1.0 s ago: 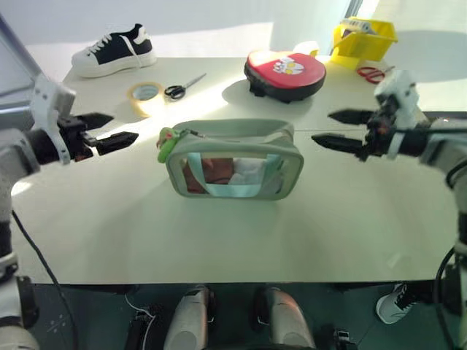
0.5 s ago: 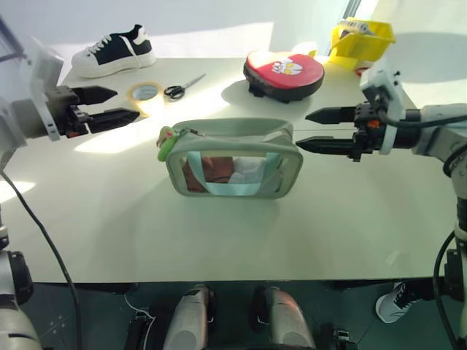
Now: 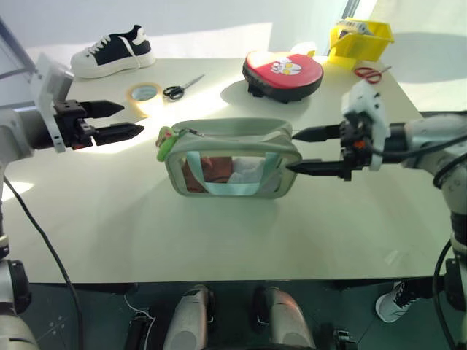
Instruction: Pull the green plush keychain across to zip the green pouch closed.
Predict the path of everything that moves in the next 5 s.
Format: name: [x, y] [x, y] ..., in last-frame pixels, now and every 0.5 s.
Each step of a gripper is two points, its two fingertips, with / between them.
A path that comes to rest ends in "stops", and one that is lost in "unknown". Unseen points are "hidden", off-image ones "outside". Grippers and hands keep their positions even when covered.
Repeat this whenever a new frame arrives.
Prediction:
green plush keychain: [167, 144] [167, 144] [168, 137] [182, 132] [198, 127] [212, 122] [210, 118] [213, 116] [217, 114] [225, 106] [308, 122]
left gripper: [125, 108]/[145, 128] [136, 119]/[155, 136] [163, 134]/[166, 138] [159, 124]/[165, 132] [153, 114]/[163, 128] [153, 129]/[166, 148] [176, 149]/[179, 152] [178, 149]/[181, 151] [180, 148]/[183, 151] [181, 147]/[184, 150] [185, 145]/[188, 148]
right gripper: [291, 137]/[285, 167] [283, 151]/[278, 159] [279, 151]/[274, 159] [279, 150]/[273, 157] [277, 148]/[272, 156] [277, 146]/[271, 153] [275, 142]/[269, 149] [231, 107]/[222, 129] [203, 94]/[193, 120] [213, 104]/[208, 112] [298, 119]/[297, 124]

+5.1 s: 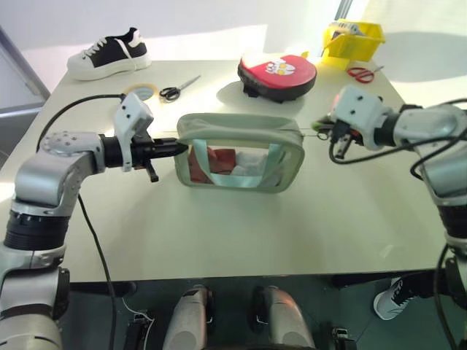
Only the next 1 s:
green plush keychain: [328, 126] [304, 182] [312, 177]
right gripper: [319, 122]/[319, 128] [296, 178]/[297, 184] [328, 118]/[306, 141]

